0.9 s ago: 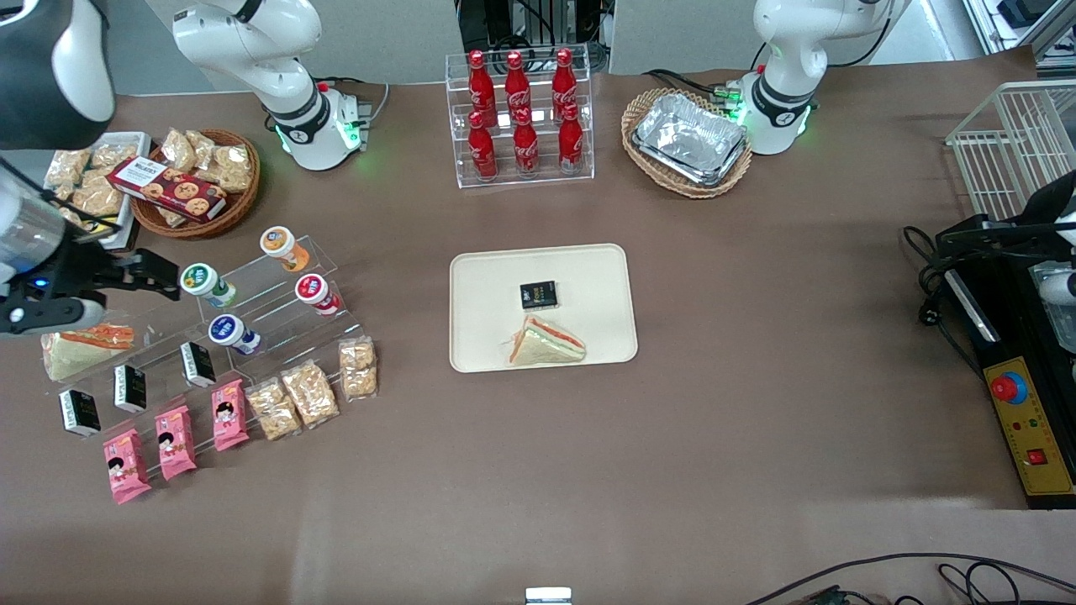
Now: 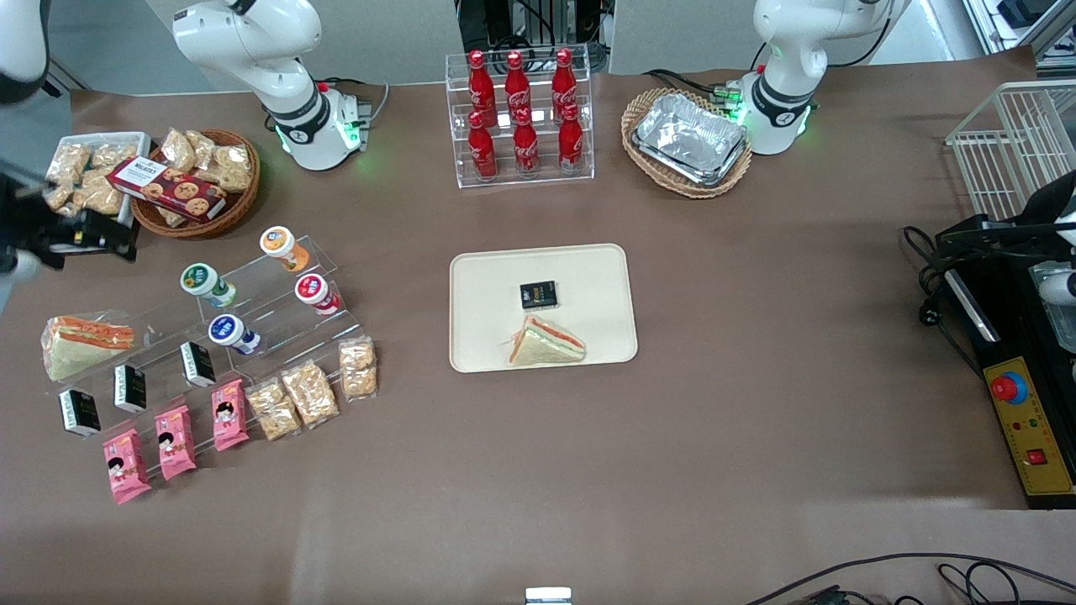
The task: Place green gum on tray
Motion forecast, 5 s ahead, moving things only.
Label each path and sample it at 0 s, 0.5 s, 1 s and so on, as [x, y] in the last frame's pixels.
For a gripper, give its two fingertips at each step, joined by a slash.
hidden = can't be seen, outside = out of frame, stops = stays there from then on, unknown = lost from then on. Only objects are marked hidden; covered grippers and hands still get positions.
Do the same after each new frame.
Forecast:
green-lidded gum bottle: [207, 282] [207, 282] [207, 282] [207, 282] [206, 283] [197, 280] [161, 248] [264, 232] [369, 222] [454, 244] [479, 249]
gripper: [69, 262]/[134, 255] [99, 188]/[157, 178] [159, 254]/[209, 248] [190, 278]/[236, 273] [194, 280]/[223, 278] [193, 281]/[217, 278] [125, 233]/[153, 230] [212, 219]/[241, 218] [358, 206]/[387, 210] [442, 235]/[467, 238] [471, 241]/[493, 244]

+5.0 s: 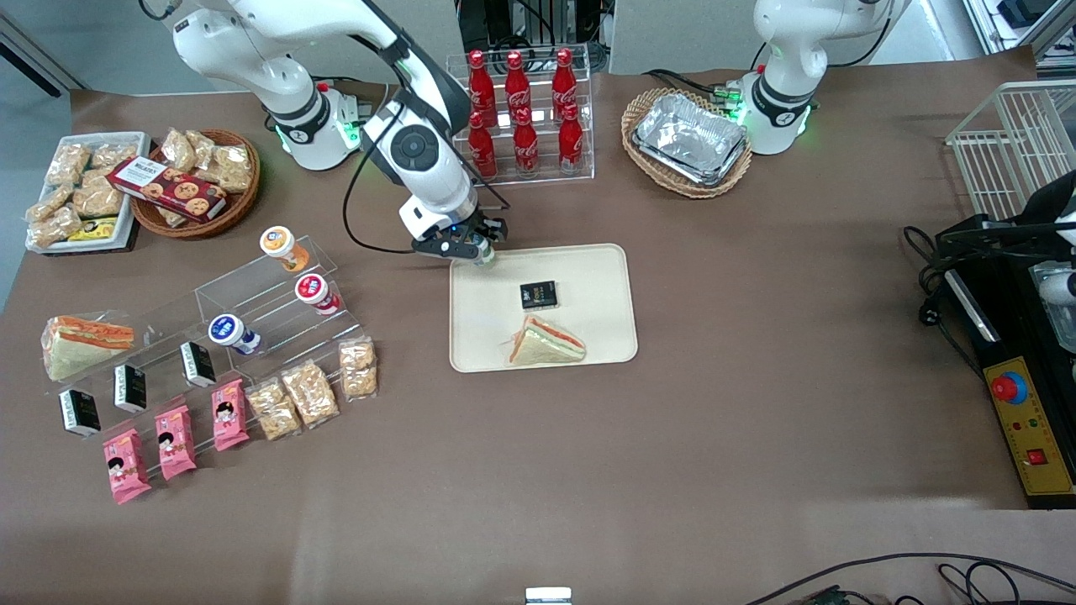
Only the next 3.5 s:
gripper: [471, 240]/[493, 243] [472, 252]/[493, 254] [468, 263]/[491, 265] [459, 262]/[498, 267] [434, 274]/[477, 280] [323, 273]/[379, 273] [171, 265]/[231, 262] [54, 231]/[118, 231]

